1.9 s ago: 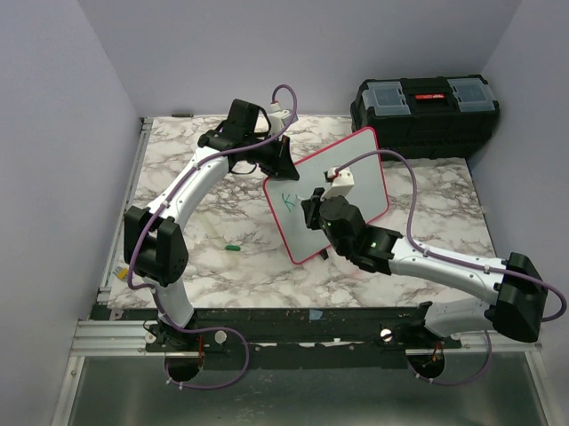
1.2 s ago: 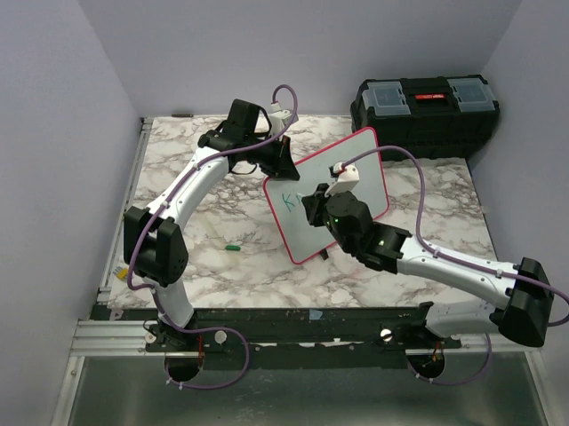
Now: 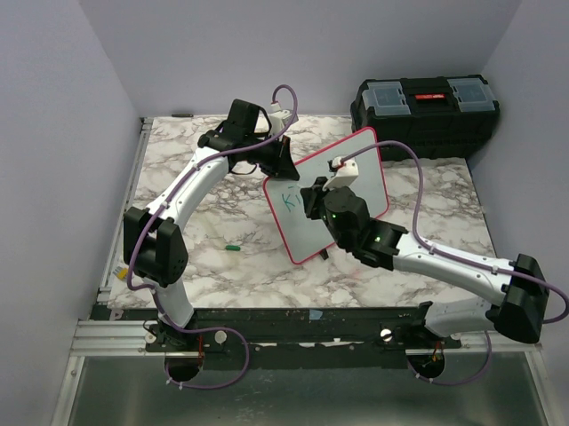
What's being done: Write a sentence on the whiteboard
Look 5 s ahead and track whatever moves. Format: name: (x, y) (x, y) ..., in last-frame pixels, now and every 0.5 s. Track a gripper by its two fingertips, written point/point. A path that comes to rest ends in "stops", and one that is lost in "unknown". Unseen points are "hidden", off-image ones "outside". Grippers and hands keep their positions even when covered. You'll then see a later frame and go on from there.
white marker pen: (308, 193) (313, 194) (311, 196) (313, 204) (313, 204) (310, 197) (312, 195) (318, 200) (323, 197) (328, 189) (327, 188)
robot's right gripper: (304, 189)/(306, 188) (311, 190)/(313, 190) (307, 195)/(309, 194) (308, 200)/(311, 199) (310, 204)/(312, 204) (304, 195)/(307, 194) (307, 189)/(309, 189) (312, 197)/(315, 197) (318, 194)/(320, 194) (325, 186)/(327, 186) (323, 186)/(325, 186)

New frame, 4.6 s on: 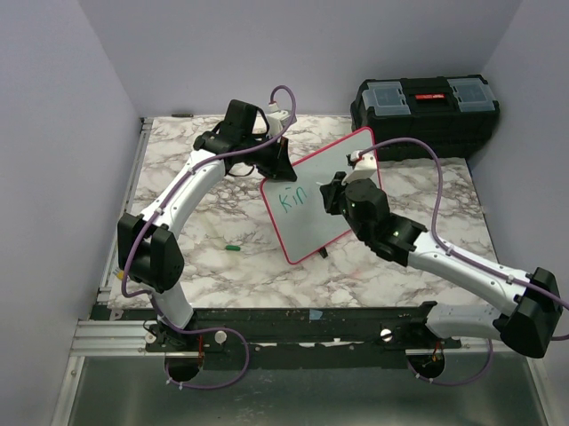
robot's right gripper: (324, 186)/(326, 186) (322, 186)/(324, 186) (317, 187)/(319, 187) (314, 190)/(316, 190) (318, 192)/(320, 192) (318, 180)/(320, 180) (317, 175)/(319, 175) (322, 191)/(324, 191) (326, 188)/(328, 188) (326, 184)/(328, 184) (327, 182)/(329, 182)

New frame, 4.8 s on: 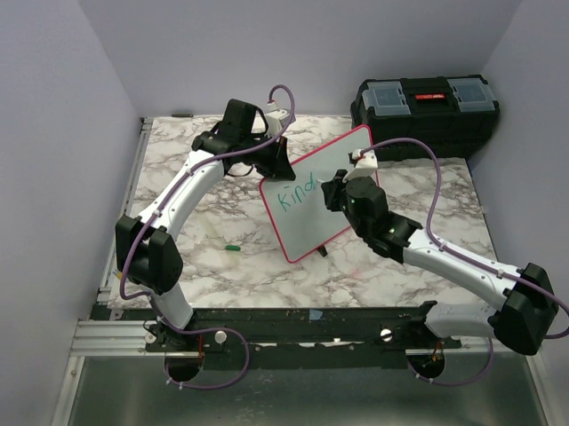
robot's right gripper: (326, 183)/(328, 183) (330, 176)/(332, 176) (324, 177)/(326, 177) (320, 182)/(322, 182) (321, 189)/(323, 189) (330, 191)/(332, 191) (336, 178)/(338, 178) (325, 172)/(327, 172) (322, 172)/(324, 172) (323, 176)/(325, 176) (323, 172)/(325, 172)

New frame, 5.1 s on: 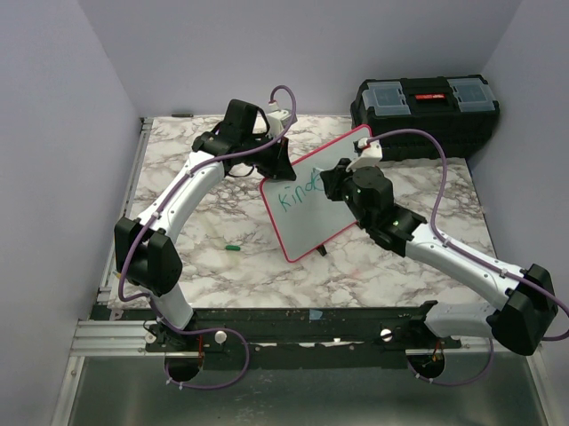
white marker pen: (328, 175) (333, 175) (344, 177) (351, 177) (346, 181) (341, 185) (344, 188) (339, 188) (351, 177) (357, 169) (354, 170)
robot's right gripper: (324, 172)/(326, 172) (326, 174)/(328, 174) (341, 175)/(343, 175) (344, 175)/(346, 175) (334, 175)/(337, 175) (337, 183)/(339, 183) (337, 187)/(339, 187) (337, 185)/(339, 185) (352, 175)/(354, 175) (353, 164)/(355, 164) (346, 163)/(348, 163)

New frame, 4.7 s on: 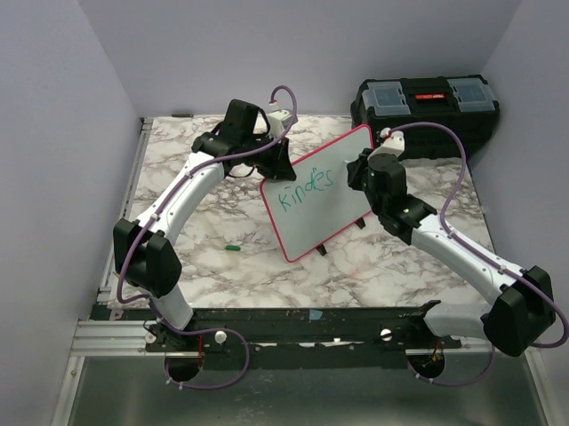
white marker pen: (355, 168) (353, 171) (352, 175) (353, 177) (354, 179) (351, 182) (341, 195) (324, 215) (310, 231) (304, 231) (300, 229)
robot's left gripper: (294, 176)/(295, 176) (294, 176)/(295, 176) (294, 176)/(295, 176) (294, 175)/(295, 176) (294, 175)/(295, 176) (294, 175)/(295, 176) (293, 177)/(294, 177) (288, 175)/(289, 176) (285, 173)/(286, 173) stops
robot's right gripper: (350, 164)/(352, 164) (344, 163)/(346, 163) (342, 173)/(344, 173) (350, 174)/(352, 174) (348, 176)/(350, 177) (345, 181)/(347, 181) (347, 180)/(349, 180) (324, 211)/(326, 211) (302, 235)/(304, 234) (299, 229)/(300, 228) (295, 229)/(296, 228)

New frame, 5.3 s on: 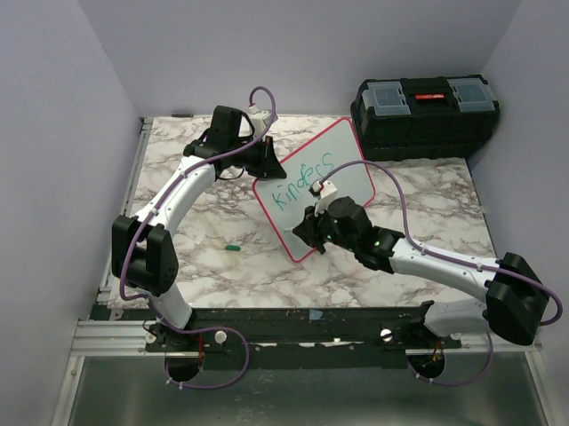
white marker pen: (300, 230) (301, 228) (302, 226) (305, 227) (308, 227) (309, 218) (315, 227) (317, 218) (319, 211) (315, 208) (319, 216)
robot's right gripper: (295, 229)/(296, 228) (297, 237)/(299, 236) (296, 224)/(297, 223) (301, 224)/(303, 224) (303, 228)/(305, 227) (304, 213)/(306, 213) (310, 224)/(312, 224) (311, 214)/(313, 213) (314, 207)/(316, 207) (310, 204)/(312, 204) (314, 213)/(316, 212)

